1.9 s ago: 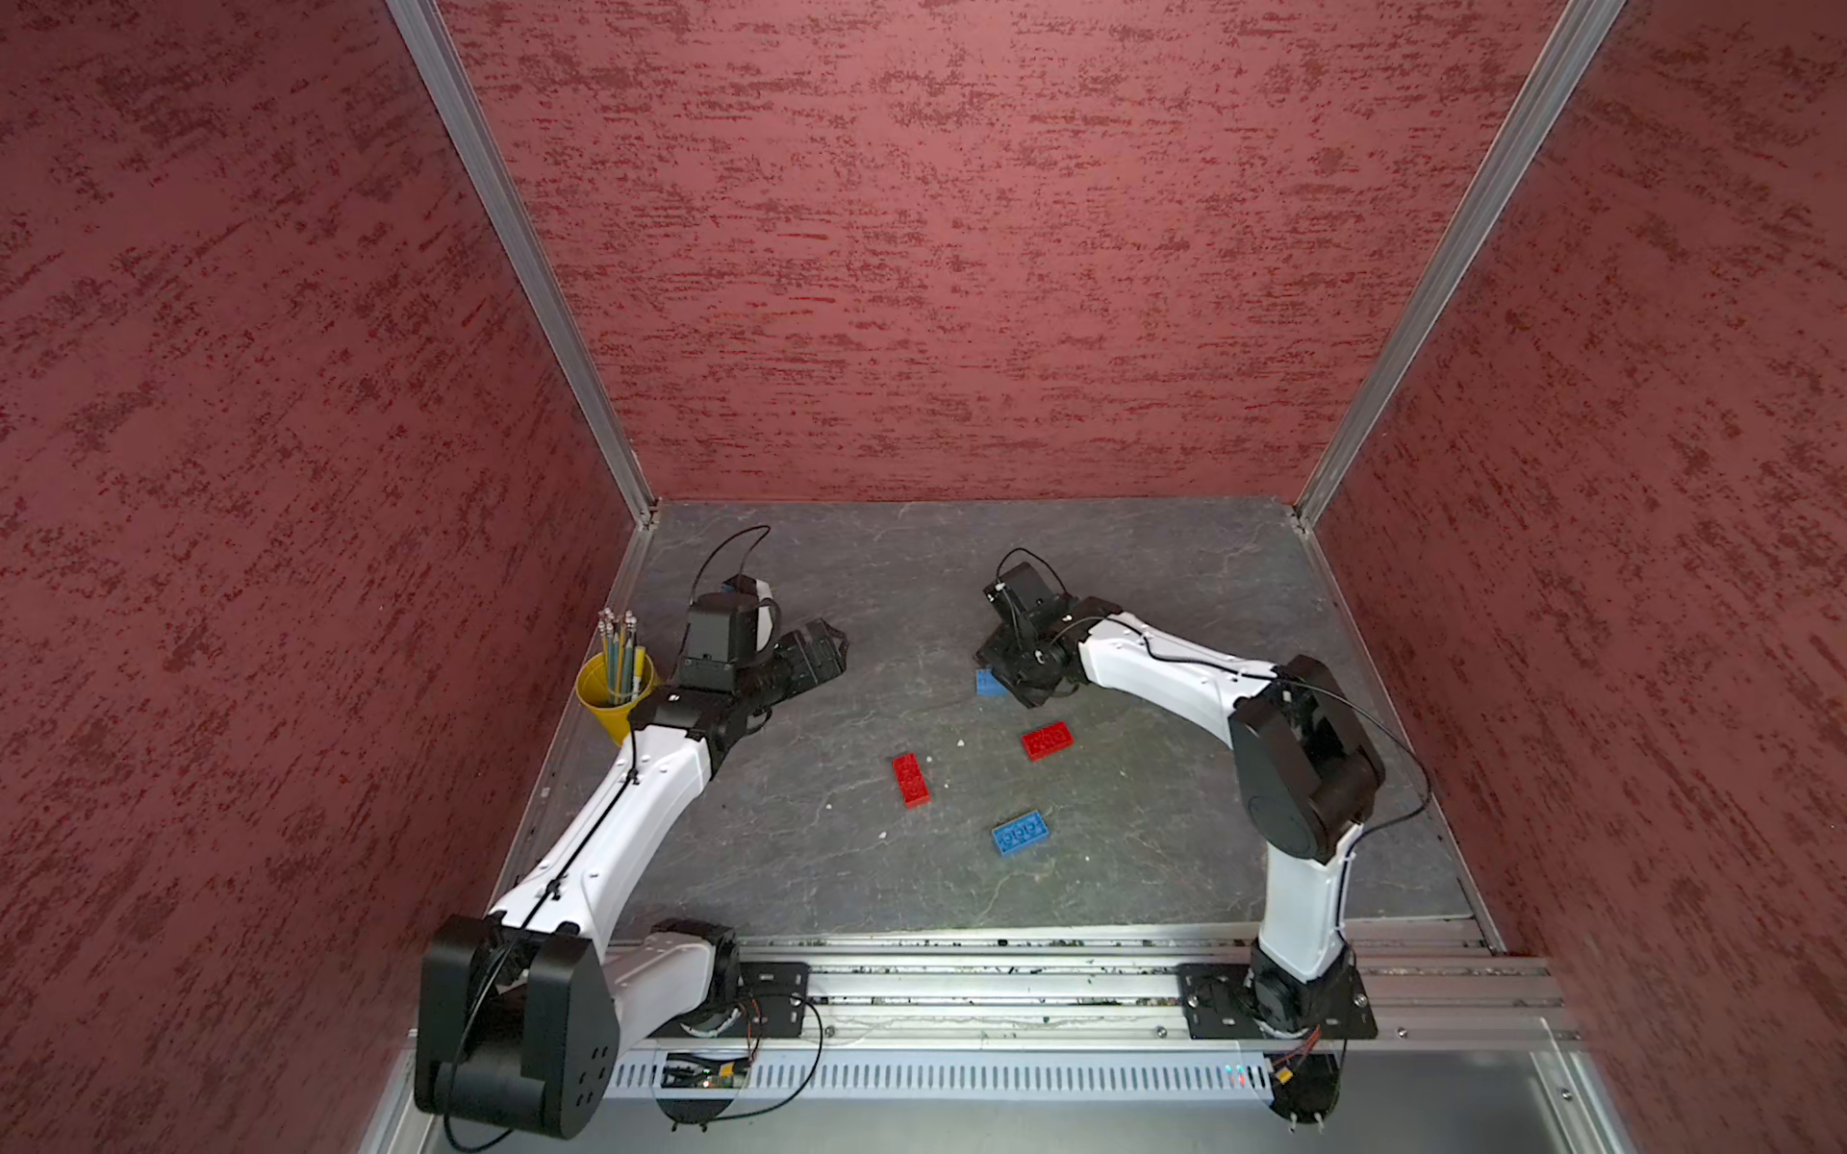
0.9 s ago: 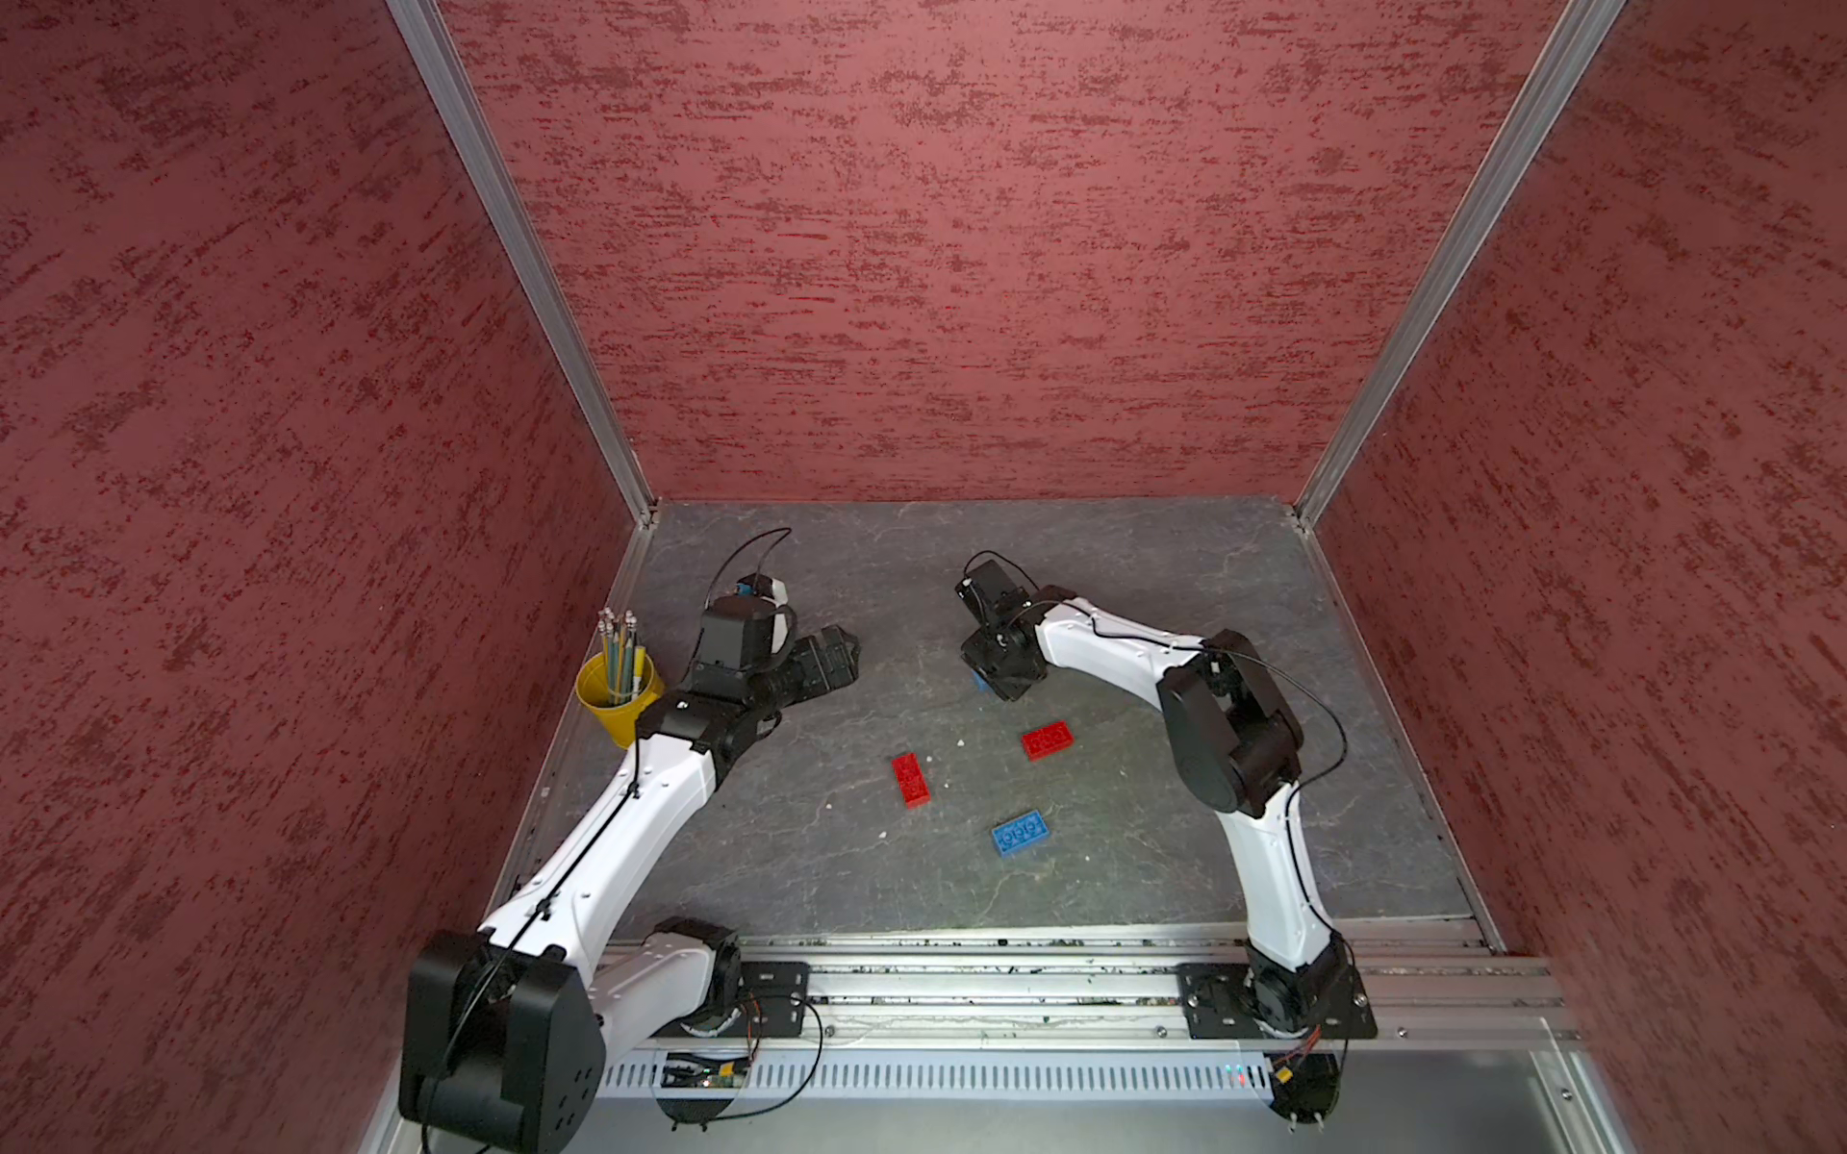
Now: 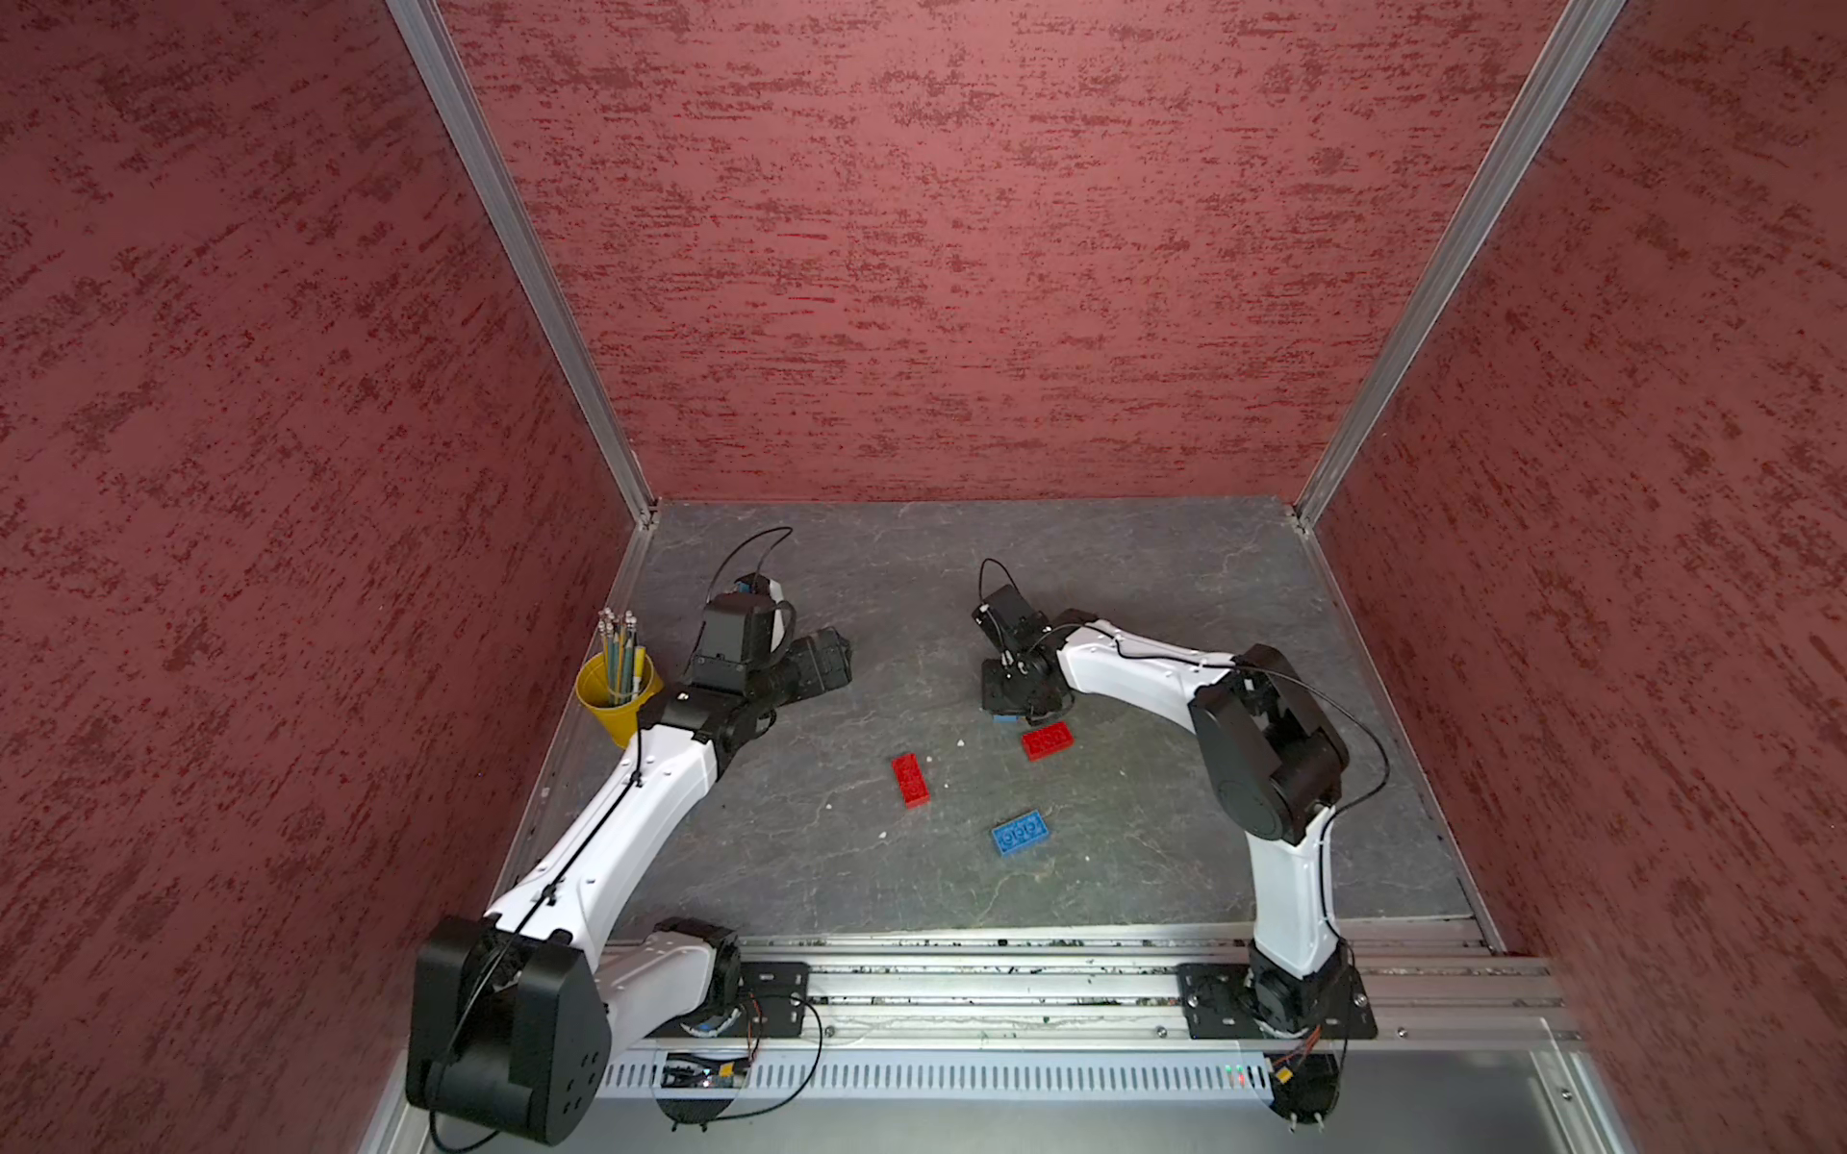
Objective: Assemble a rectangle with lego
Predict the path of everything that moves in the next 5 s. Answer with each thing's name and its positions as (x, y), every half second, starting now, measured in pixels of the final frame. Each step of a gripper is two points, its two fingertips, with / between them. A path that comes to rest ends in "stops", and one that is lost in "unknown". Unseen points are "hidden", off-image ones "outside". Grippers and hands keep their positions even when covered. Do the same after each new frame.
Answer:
red lego brick: (1045, 739) (1045, 739) hidden hidden (1033, 652) (1019, 657) (1016, 652) (1016, 660) (1026, 735) hidden hidden
robot's left gripper: (783, 667)/(848, 648) (847, 672)/(915, 685) (927, 663)/(986, 712) (926, 660)/(986, 709) (965, 641)/(1012, 706) (996, 631)/(1030, 688) (1012, 637)/(1028, 664) (1012, 645)/(1025, 666) (1018, 722)/(1025, 745) (996, 755)/(999, 777) (990, 756)/(995, 793)
robot's right gripper: (993, 704)/(1014, 705) (997, 709)/(1039, 703) (1021, 744)/(1071, 730) (1024, 742)/(1061, 731) (1029, 654)/(1058, 660) (1009, 646)/(1015, 654) (1012, 639)/(1012, 647) (1010, 638)/(1011, 652) (1081, 555)/(1100, 580) (1118, 603)/(1153, 630) (1119, 609)/(1157, 636)

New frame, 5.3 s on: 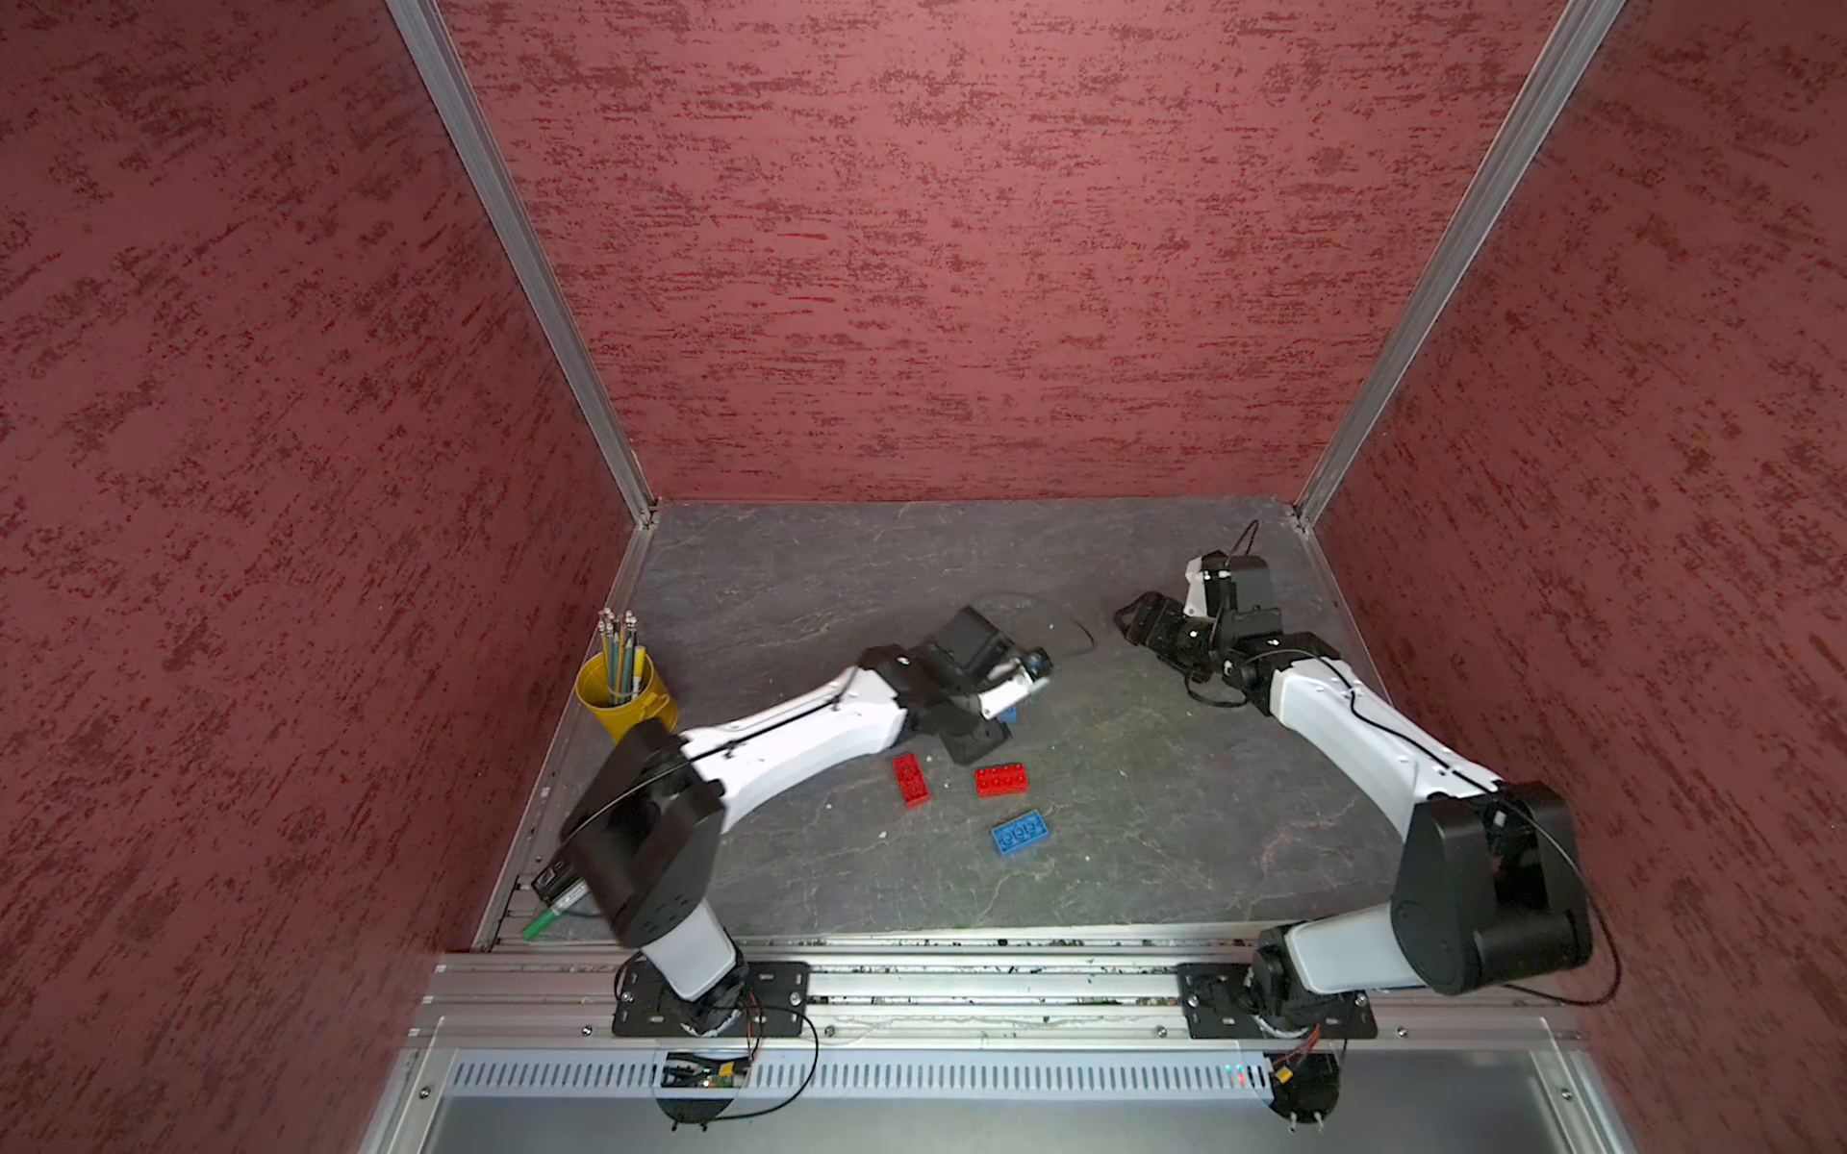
red lego brick: (998, 779) (998, 779) (998, 779) (998, 779) (989, 756) (992, 717) (1007, 681) stops
robot's left gripper: (975, 702)/(995, 739) (790, 656)/(846, 638) (799, 682)/(851, 661) (799, 684)/(852, 662) (799, 682)/(852, 661) (854, 657)/(917, 674) stops
robot's right gripper: (1115, 618)/(1154, 643) (1006, 721)/(1054, 727) (977, 759)/(1026, 757) (973, 776)/(1023, 767) (979, 776)/(1019, 767) (964, 684)/(1005, 680) (994, 677)/(1033, 676) stops

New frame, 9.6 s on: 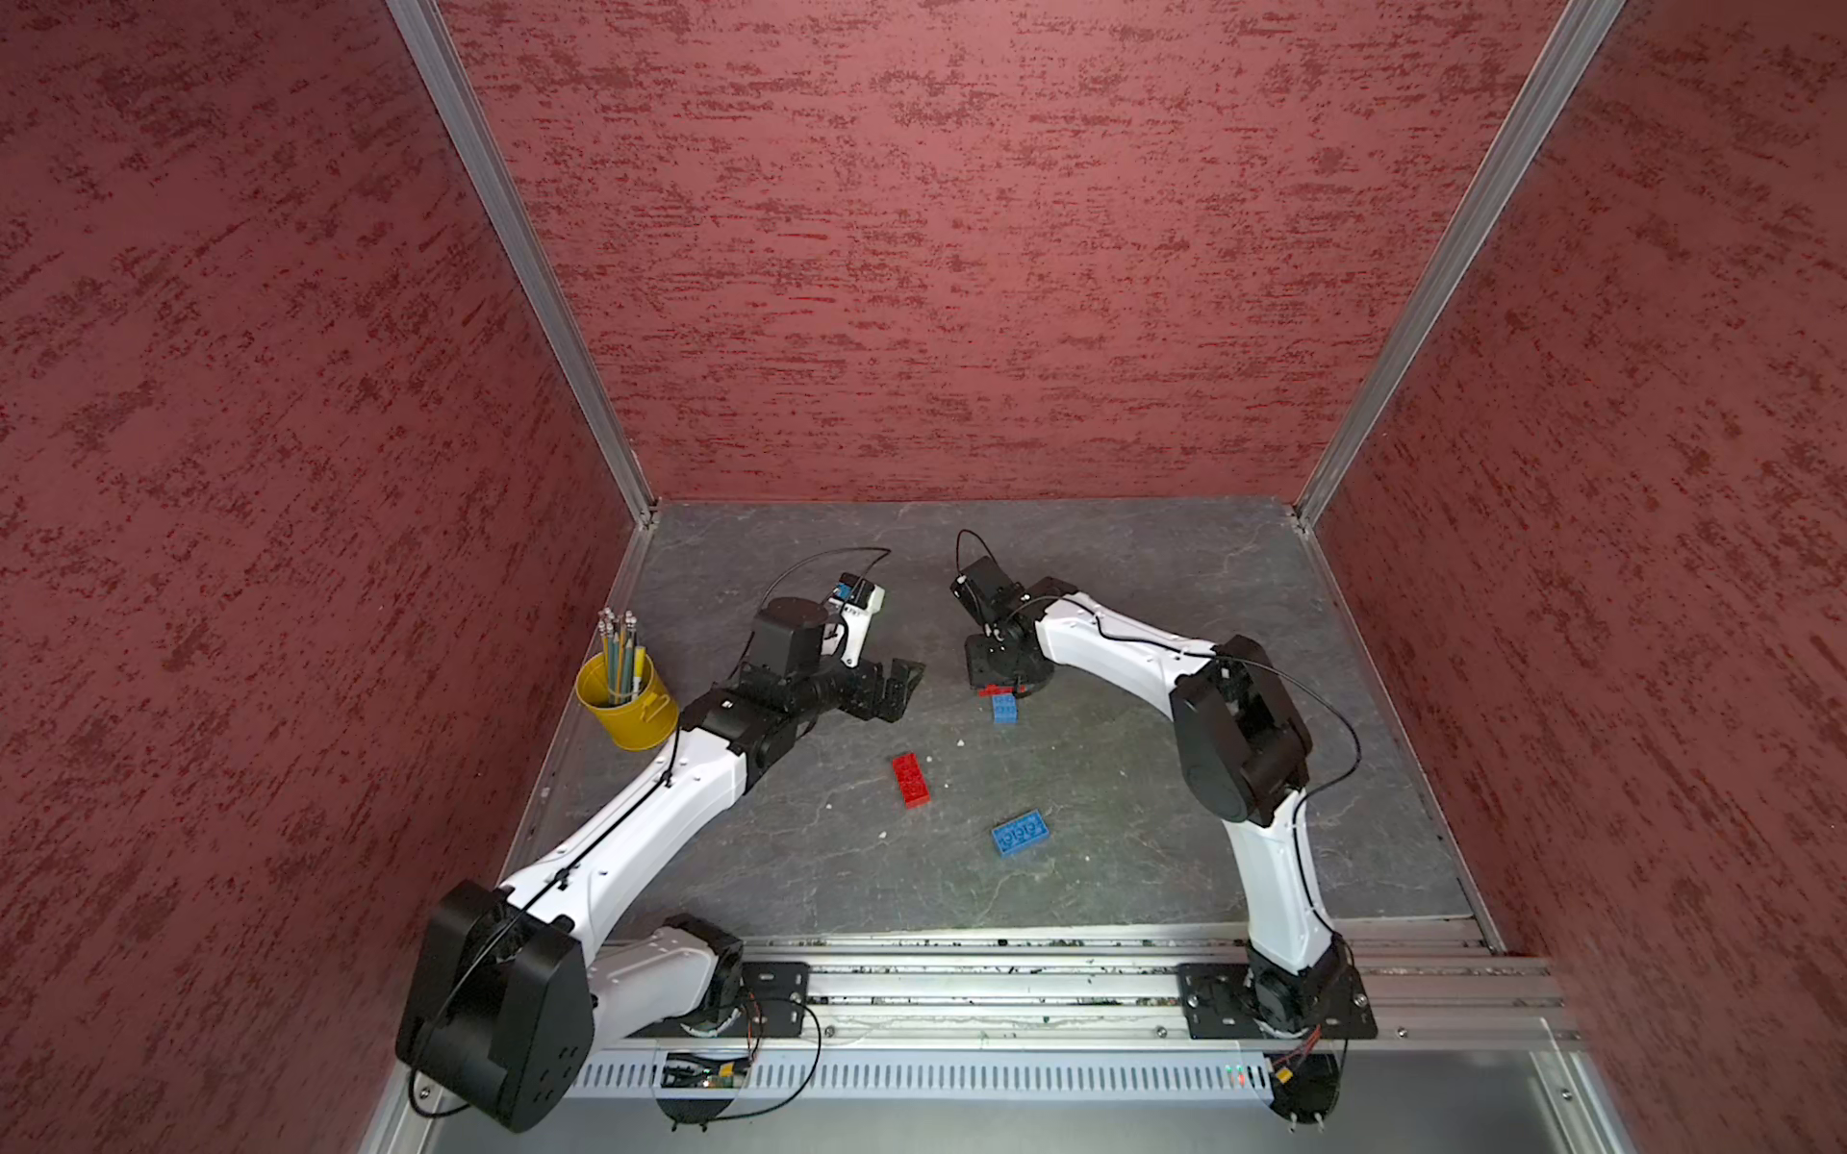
robot's left gripper: (860, 645)/(921, 670) (859, 645)/(920, 669) (858, 645)/(920, 669) (858, 646)/(919, 670) (858, 646)/(919, 670) (859, 646)/(920, 670) (859, 644)/(920, 667) (853, 642)/(916, 664) (822, 658)/(886, 651) (996, 778)/(1032, 852) (990, 808)/(1012, 869)
robot's right gripper: (983, 674)/(1021, 671) (977, 658)/(1016, 655) (980, 659)/(1019, 656) (982, 666)/(1020, 663) (983, 663)/(1021, 661) (986, 665)/(1024, 664) (988, 666)/(1026, 665) (985, 671)/(1035, 670) (1009, 640)/(1063, 640) (1100, 666)/(1148, 681) (1110, 665)/(1155, 684)

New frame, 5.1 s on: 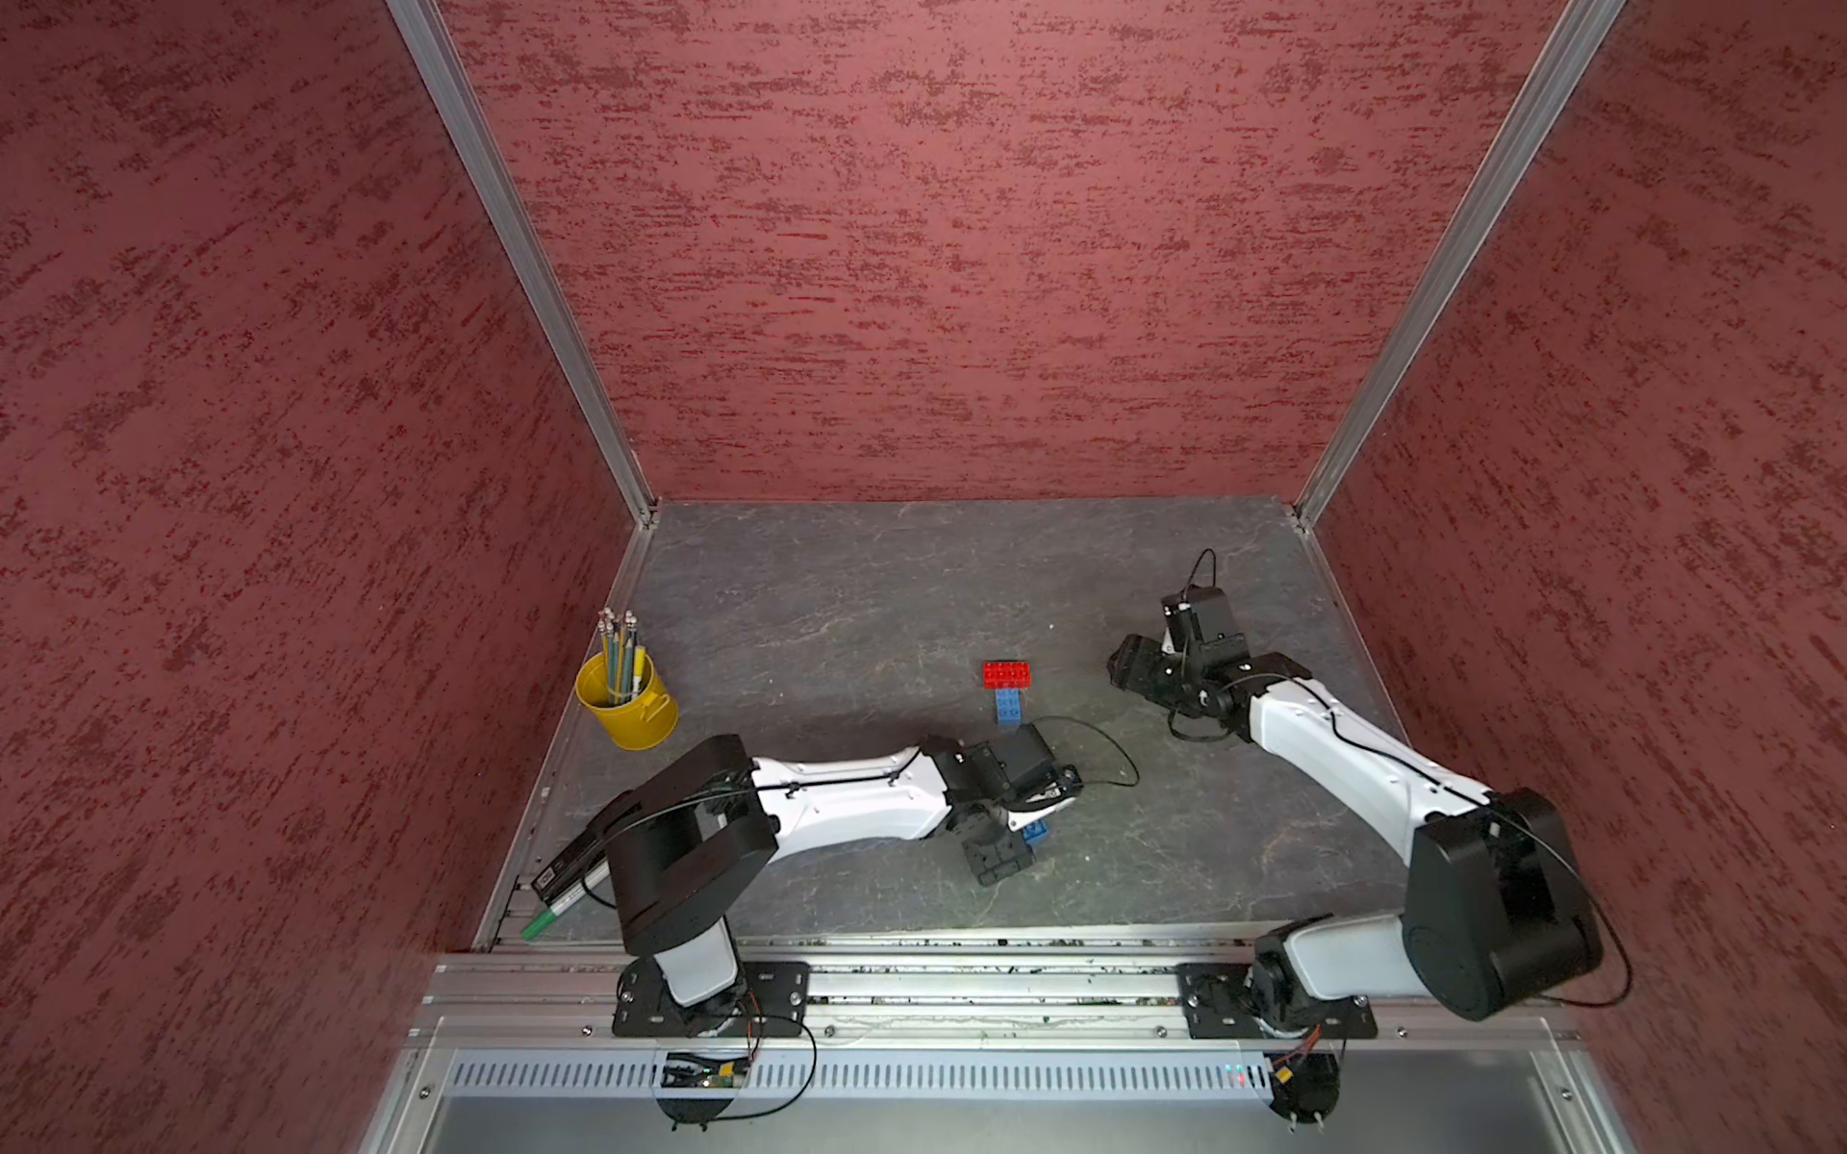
blue lego brick: (1019, 831) (1023, 825) (1028, 793) (997, 721) (939, 661) (920, 634) (925, 636) (926, 638) (926, 640) stops
robot's left gripper: (989, 806)/(1012, 862) (1002, 811)/(1018, 841) (1013, 811)/(1024, 831) (992, 731)/(1005, 744) (930, 679)/(939, 678) (911, 649)/(915, 645) (920, 657)/(924, 653) (924, 660)/(929, 655) (923, 661)/(927, 657) (918, 664)/(923, 660) (928, 674)/(933, 670)
robot's right gripper: (1112, 663)/(1156, 683) (1120, 660)/(1163, 680) (1119, 659)/(1160, 678) (1056, 626)/(1093, 634) (991, 611)/(1027, 598) (957, 679)/(985, 634) (922, 688)/(945, 627) (917, 687)/(937, 625) (915, 684)/(940, 618) (915, 682)/(941, 617) (912, 685)/(930, 628)

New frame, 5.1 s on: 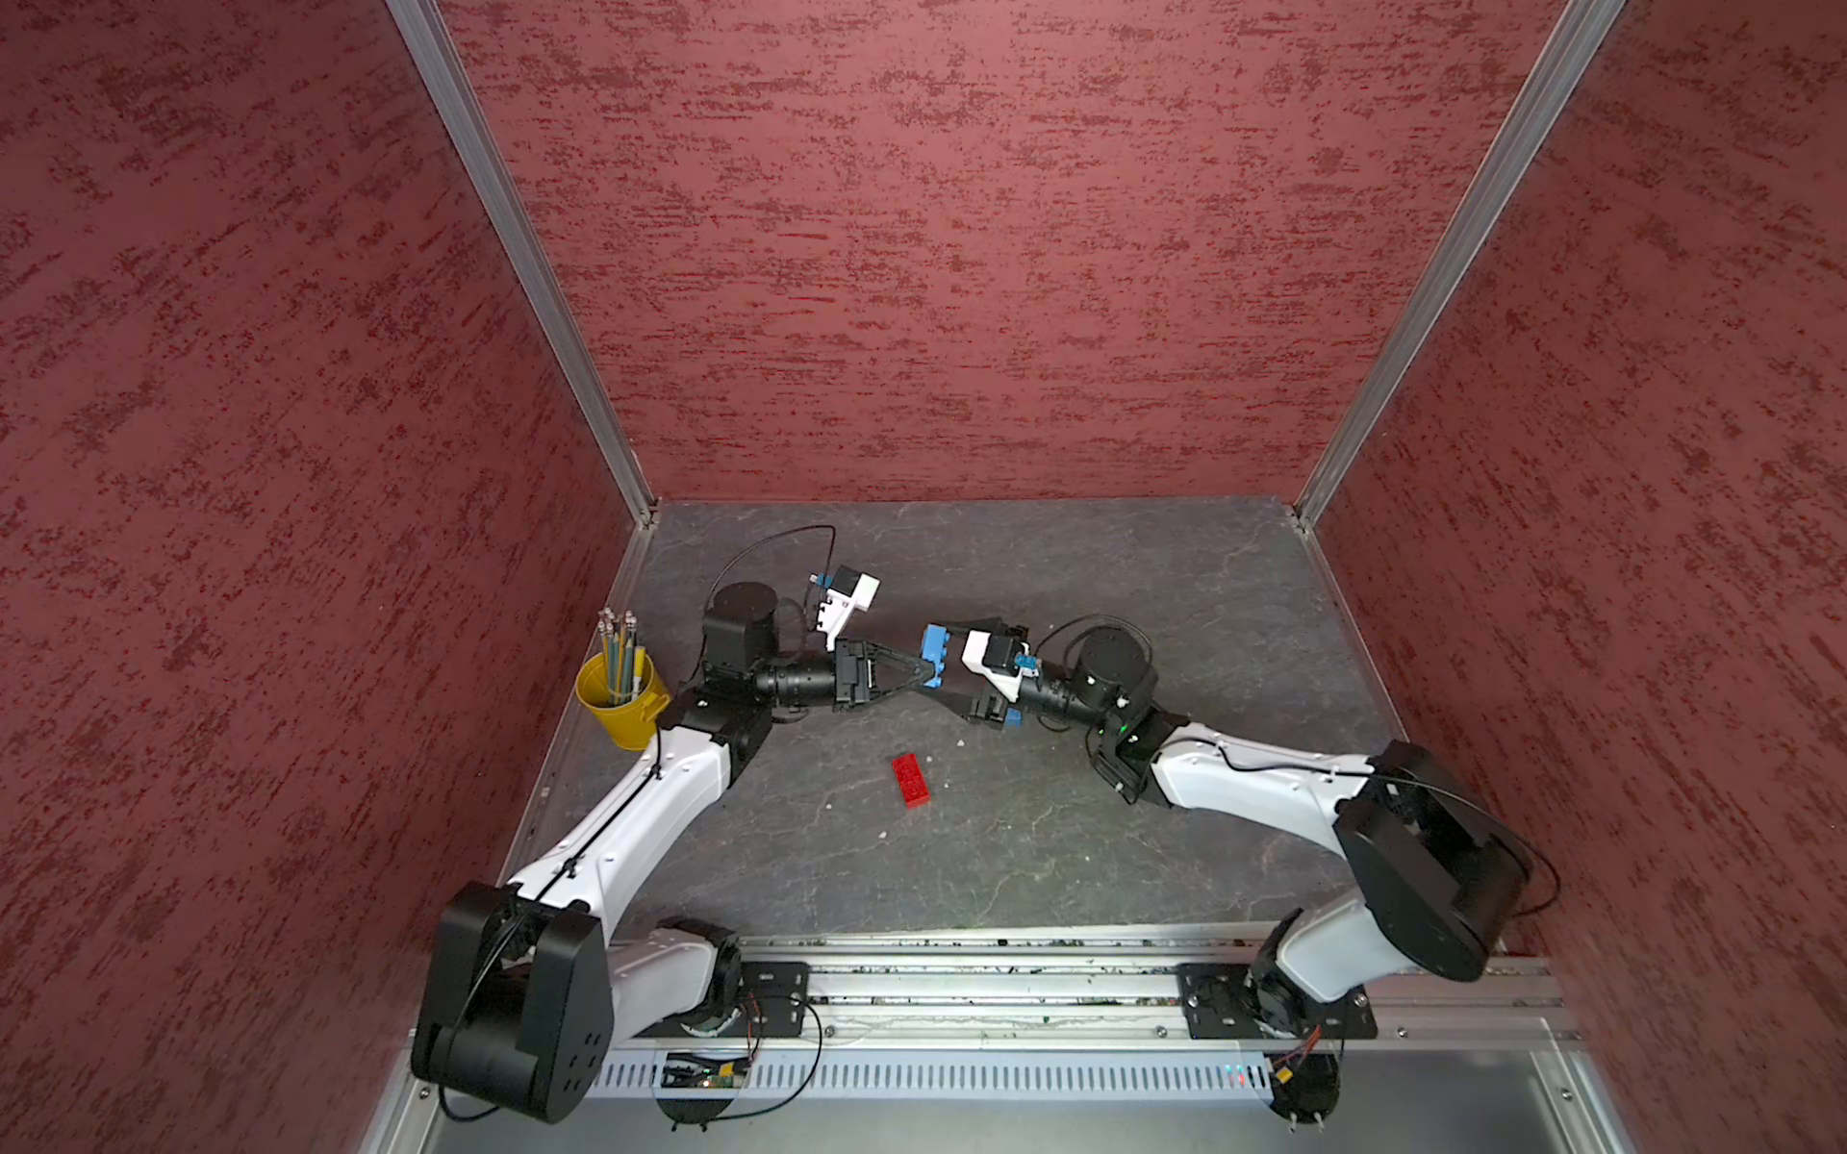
blue lego brick: (932, 655) (932, 655) (980, 627) hidden hidden hidden (1071, 776) hidden hidden hidden hidden
robot's left gripper: (929, 675)/(933, 671) (919, 666)/(930, 658) (847, 625)/(890, 626) (973, 696)/(1012, 775) (968, 698)/(1003, 779) (965, 697)/(1000, 777) (960, 693)/(999, 768) (947, 676)/(991, 740) (887, 644)/(941, 673) (876, 640)/(933, 666) (871, 638)/(928, 663)
robot's right gripper: (912, 683)/(929, 631) (913, 681)/(930, 631) (951, 645)/(983, 608) (1026, 696)/(1068, 685) (1054, 778)/(1098, 776) (1047, 774)/(1101, 770) (1046, 770)/(1095, 767) (1049, 770)/(1093, 767) (1051, 767)/(1093, 765) (1012, 704)/(1053, 703) (1000, 694)/(1039, 691)

